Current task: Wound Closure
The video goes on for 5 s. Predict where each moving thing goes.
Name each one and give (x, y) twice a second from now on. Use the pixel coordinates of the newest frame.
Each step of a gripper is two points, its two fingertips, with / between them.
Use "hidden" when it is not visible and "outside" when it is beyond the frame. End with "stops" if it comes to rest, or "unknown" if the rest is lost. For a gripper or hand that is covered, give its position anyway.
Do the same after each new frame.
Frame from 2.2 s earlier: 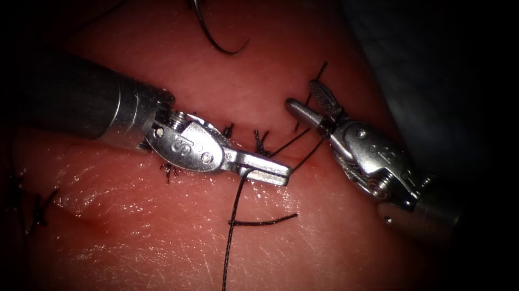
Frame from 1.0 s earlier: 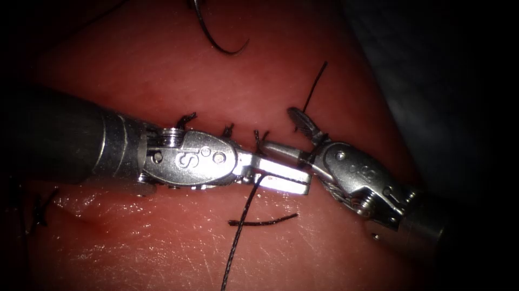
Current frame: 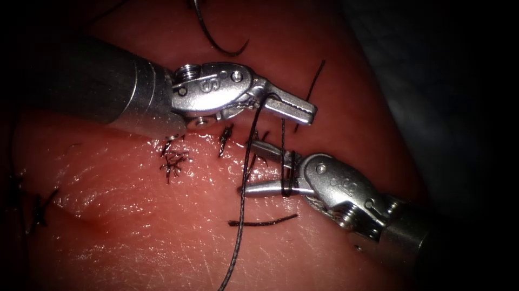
long black suture thread: (256, 155) (254, 159) (251, 163) (250, 166) (251, 168) (253, 170) (255, 171) (258, 173) (270, 172) (280, 171) (282, 169)
left gripper: (315, 109)/(311, 120) (302, 114)/(297, 125) (289, 119)/(283, 130) (283, 128)/(276, 138) (285, 142)/(280, 152) (282, 145)/(277, 155) (292, 160)/(287, 171) (293, 163)/(289, 173) (306, 159)/(303, 169) (317, 154)/(314, 165) (318, 149)/(315, 159)
right gripper: (238, 191)/(250, 144) (240, 189)/(248, 142) (241, 188)/(245, 140) (245, 185)/(248, 138) (255, 181)/(258, 136) (261, 166)/(264, 129) (251, 133)/(272, 106) (245, 129)/(275, 105) (267, 128)/(297, 107) (286, 126)/(315, 108) (289, 117)/(317, 105)

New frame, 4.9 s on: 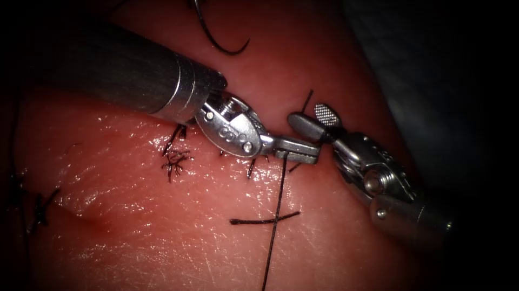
long black suture thread: (282, 170) (281, 168) (275, 169) (270, 171) (268, 171) (268, 171) (265, 167) (270, 159) (282, 161) (274, 171) (261, 168)
curved suture needle: (212, 37) (212, 36) (212, 35) (212, 34) (212, 34) (212, 34) (212, 34) (212, 35) (221, 27) (228, 21) (233, 19)
left gripper: (319, 150)/(316, 160) (315, 146)/(312, 156) (309, 150)/(306, 160) (302, 154)/(299, 164) (300, 154)/(297, 164) (299, 152)/(297, 162) (295, 142)/(292, 152) (303, 100)/(300, 110) (325, 51)/(323, 61) (333, 15)/(332, 25) outside
right gripper: (289, 118)/(318, 105) (285, 115)/(313, 103) (293, 108)/(313, 100) (302, 102)/(313, 98) (303, 99)/(310, 97) (299, 99)/(306, 98) (298, 105)/(304, 102) (295, 123)/(301, 119) (291, 144)/(298, 141) (286, 167)/(293, 162) (277, 192)/(285, 187)

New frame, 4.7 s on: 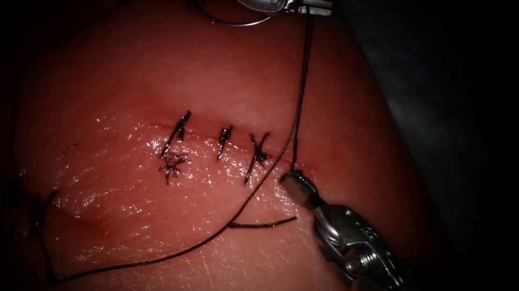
long black suture thread: (266, 174) (258, 165) (249, 155) (249, 157) (250, 161) (251, 165) (251, 167) (251, 169) (251, 172) (250, 176) (248, 176)
short black thread piece: (262, 225) (263, 222) (264, 220) (264, 219) (264, 220) (264, 220) (261, 217) (259, 208) (259, 206) (257, 214) (255, 214)
curved suture needle: (230, 21) (235, 18) (240, 16) (240, 16) (240, 17) (239, 19) (238, 20) (237, 21) stops
left gripper: (332, 4)/(331, 13) outside outside outside outside (324, 1)/(323, 8) (322, 3)/(321, 11) (321, 4)/(320, 12) (322, 4)/(322, 12) (324, 6)/(323, 15) (325, 9)/(323, 17)
right gripper: (283, 178)/(291, 172) (273, 202)/(281, 197) (262, 226)/(270, 221) (268, 229)/(283, 214) (278, 226)/(301, 198) (287, 224)/(319, 182) (284, 214)/(315, 174) (287, 202)/(304, 180) (288, 207)/(293, 200) (277, 223)/(281, 215) (259, 234)/(263, 226)

